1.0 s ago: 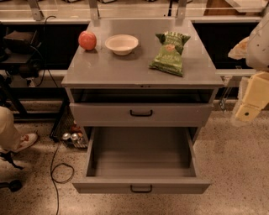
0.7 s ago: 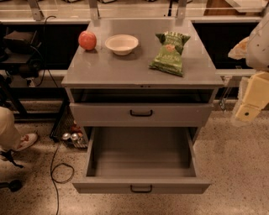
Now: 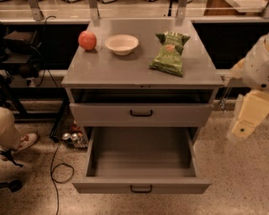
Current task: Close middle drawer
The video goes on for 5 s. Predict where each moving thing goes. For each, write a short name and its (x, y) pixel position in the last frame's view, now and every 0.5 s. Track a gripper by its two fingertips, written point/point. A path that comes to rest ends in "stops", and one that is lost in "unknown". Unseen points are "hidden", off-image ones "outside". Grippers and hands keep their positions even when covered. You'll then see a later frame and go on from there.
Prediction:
robot gripper: (232, 139)/(231, 73) (223, 168)/(225, 111) (210, 196)/(221, 144) (207, 202)/(215, 154) (201, 212)/(203, 169) (185, 213)/(189, 192) (175, 213)/(173, 209) (167, 208)/(165, 204) (162, 203)/(159, 199) (167, 199)/(165, 196) (171, 191)/(169, 188)

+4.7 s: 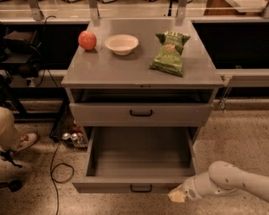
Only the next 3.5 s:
grey drawer with black handle: (141, 159) (141, 154) (141, 148) (141, 142) (140, 138) (140, 134) (140, 131) (140, 129)
robot gripper: (170, 198)/(168, 194) (172, 188)/(170, 185) (168, 180)/(166, 176) (161, 172)/(159, 169) (155, 165)/(153, 162) (153, 160)/(151, 156) (152, 154)/(150, 151) (150, 150)/(149, 147)

